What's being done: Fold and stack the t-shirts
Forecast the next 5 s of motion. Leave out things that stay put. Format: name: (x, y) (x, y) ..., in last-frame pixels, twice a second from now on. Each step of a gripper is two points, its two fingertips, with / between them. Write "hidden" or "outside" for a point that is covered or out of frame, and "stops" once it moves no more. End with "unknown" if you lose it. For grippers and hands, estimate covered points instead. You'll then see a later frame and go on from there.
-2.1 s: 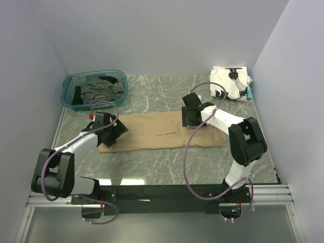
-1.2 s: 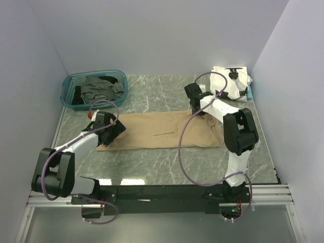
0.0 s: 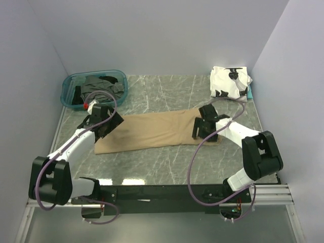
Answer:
tan t-shirt: (159, 130) (159, 130) (155, 128) (154, 127) (153, 127) (154, 127) (154, 128) (156, 129) (159, 132) stops
robot's left gripper: (109, 131)/(122, 120) (110, 134)/(123, 124) (122, 156)/(135, 145) (145, 170)/(158, 160) (162, 174)/(178, 170) (153, 166)/(170, 162) (131, 156)/(147, 150) (140, 162)/(155, 157) (146, 173)/(162, 170) (128, 160)/(144, 152) (122, 167)/(137, 158)
robot's right gripper: (195, 138)/(208, 141) (196, 139)/(209, 143) (185, 111)/(197, 113) (168, 98)/(180, 98) (167, 91)/(180, 90) (169, 83)/(183, 81) (156, 123)/(170, 121) (153, 130)/(168, 129) (163, 131)/(177, 129) (167, 161)/(181, 156) (170, 183)/(176, 180)

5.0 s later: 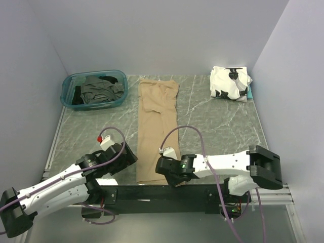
tan t-shirt: (158, 132) (158, 132) (158, 132) (158, 132) (158, 132) (158, 132) (158, 132) (158, 132) (158, 128) (158, 120) (158, 114)
robot's left gripper: (122, 167)/(137, 158) (122, 169)/(137, 160) (122, 169)/(137, 161) (123, 169)/(138, 161) (124, 169)/(140, 161) (129, 173)/(144, 166) (139, 181)/(145, 179) (141, 180)/(142, 180) (144, 174)/(144, 174) (148, 147)/(148, 147) (145, 125)/(145, 125)
robot's right gripper: (170, 183)/(176, 180) (174, 183)/(176, 182) (176, 181)/(176, 181) (167, 181)/(167, 181) (160, 183)/(162, 183) (160, 179)/(169, 176) (178, 185)/(185, 185) (176, 184)/(177, 184) (175, 176)/(175, 176) (173, 149)/(173, 149) (172, 126)/(172, 126)

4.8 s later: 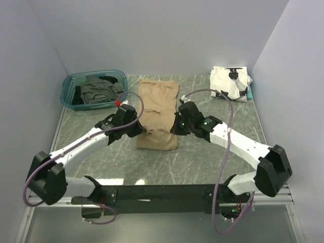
tan t-shirt: (158, 115) (157, 112) (157, 111) (157, 111) (157, 111) (157, 111) (157, 111) (157, 111) (157, 112) (157, 115) (157, 121)
robot's left gripper: (145, 130)/(145, 130) (143, 120)/(143, 120) (145, 115)/(146, 115) (137, 115)/(150, 108) (130, 124)/(144, 116) (127, 139)/(140, 132) (134, 139)/(145, 134) (140, 138)/(145, 135) (139, 140)/(144, 138) (137, 144)/(142, 142) (141, 150)/(141, 150)
robot's right gripper: (171, 131)/(171, 131) (171, 118)/(171, 118) (172, 113)/(172, 113) (167, 111)/(177, 112) (173, 119)/(185, 121) (175, 133)/(186, 136) (173, 138)/(181, 141) (172, 138)/(176, 140) (172, 140)/(175, 141) (172, 142)/(175, 143) (173, 150)/(173, 150)

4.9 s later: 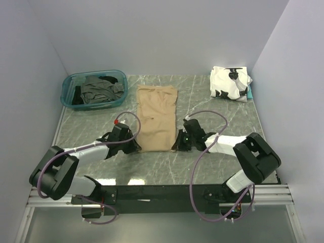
tan t-shirt: (156, 119) (158, 137) (159, 134) (159, 128) (158, 125) (157, 123) (157, 122) stops
robot's left gripper: (140, 149)/(140, 149) (138, 169)/(138, 169) (139, 161)/(139, 161) (137, 133)/(137, 133) (136, 117)/(136, 117) (136, 109)/(136, 109) (138, 108)/(138, 108) (130, 107)/(144, 100) (124, 114)/(138, 107) (118, 140)/(130, 132) (117, 142)/(129, 133)
robot's right gripper: (173, 149)/(173, 149) (178, 166)/(178, 166) (179, 162)/(179, 162) (179, 139)/(179, 139) (177, 124)/(177, 124) (174, 114)/(174, 114) (174, 111)/(174, 111) (173, 101)/(184, 106) (173, 110)/(185, 113) (169, 120)/(181, 122) (168, 118)/(173, 119)

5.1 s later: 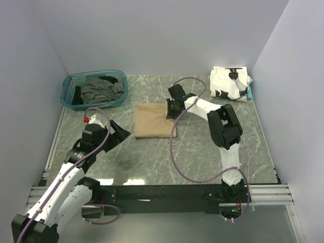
tan t-shirt: (155, 120) (160, 118) (190, 98) (209, 83) (215, 77) (219, 75) (222, 72) (225, 75) (226, 77) (228, 79) (229, 81)
robot's left gripper: (117, 141)/(129, 133) (116, 141)/(127, 132) (111, 139)/(121, 129) (110, 139)/(120, 128) (110, 139)/(121, 128) (109, 138)/(121, 128) (110, 139)/(121, 128) (110, 139)/(122, 128) (111, 137)/(123, 126) stops
robot's right gripper: (168, 119)/(169, 119) (174, 113)/(174, 113) (201, 89)/(201, 89) (215, 72)/(216, 72) (222, 66)/(222, 66) (226, 65)/(227, 65) (230, 63)/(231, 63) (236, 68)/(237, 68) (240, 73)/(240, 73) (241, 73)/(253, 76) (244, 70)/(256, 77)

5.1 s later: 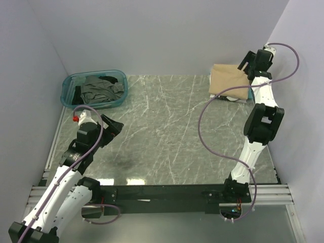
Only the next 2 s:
robot's right gripper: (242, 66)/(254, 73) (233, 67)/(244, 72) (233, 65)/(244, 71) (224, 66)/(237, 73) (215, 112)/(229, 117)

